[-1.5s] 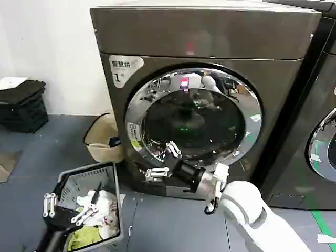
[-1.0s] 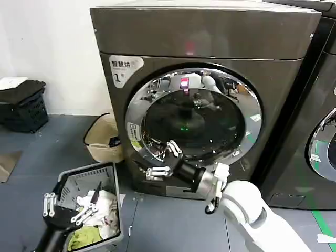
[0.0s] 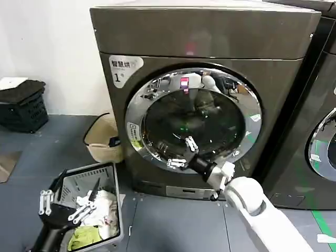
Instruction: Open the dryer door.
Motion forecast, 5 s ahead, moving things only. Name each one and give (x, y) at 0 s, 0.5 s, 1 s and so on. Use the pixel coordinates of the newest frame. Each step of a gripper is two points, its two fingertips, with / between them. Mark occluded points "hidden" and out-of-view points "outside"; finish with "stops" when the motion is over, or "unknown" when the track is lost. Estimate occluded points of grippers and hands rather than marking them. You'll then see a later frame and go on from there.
round glass dryer door: (193, 120) (193, 120) (193, 120) (193, 120) (193, 121) (192, 124) (193, 133) (194, 143) (197, 152) (206, 163) (215, 172)
left gripper: (66, 169)/(99, 177) (65, 169)/(99, 177) (64, 168)/(98, 177) (64, 168)/(98, 176) (62, 168)/(96, 177) (61, 167)/(95, 176) (63, 163)/(95, 173) (66, 158)/(95, 170) (73, 155)/(100, 167) (103, 154)/(127, 170) (142, 158)/(161, 181)
right gripper: (172, 133)/(156, 152) (164, 132)/(149, 150) (155, 130)/(141, 147) (147, 129)/(133, 145) (143, 130)/(128, 147) (140, 135)/(127, 154) (146, 153)/(137, 178) (152, 171)/(148, 201) (163, 189)/(163, 224) (193, 202)/(194, 242) (234, 199)/(225, 233)

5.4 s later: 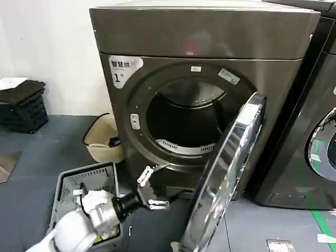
round glass dryer door: (225, 177) (238, 181) (279, 187) (299, 182) (313, 174) (315, 159) (315, 156) stops
left gripper: (169, 164)/(193, 192) (196, 176)/(214, 216) (233, 183)/(248, 215) (263, 180)/(276, 211) (290, 176)/(303, 205) (293, 175)/(308, 206) (272, 186)/(283, 218) (217, 194)/(219, 224) (170, 195)/(171, 217) (128, 195)/(130, 206) (102, 194)/(102, 200)

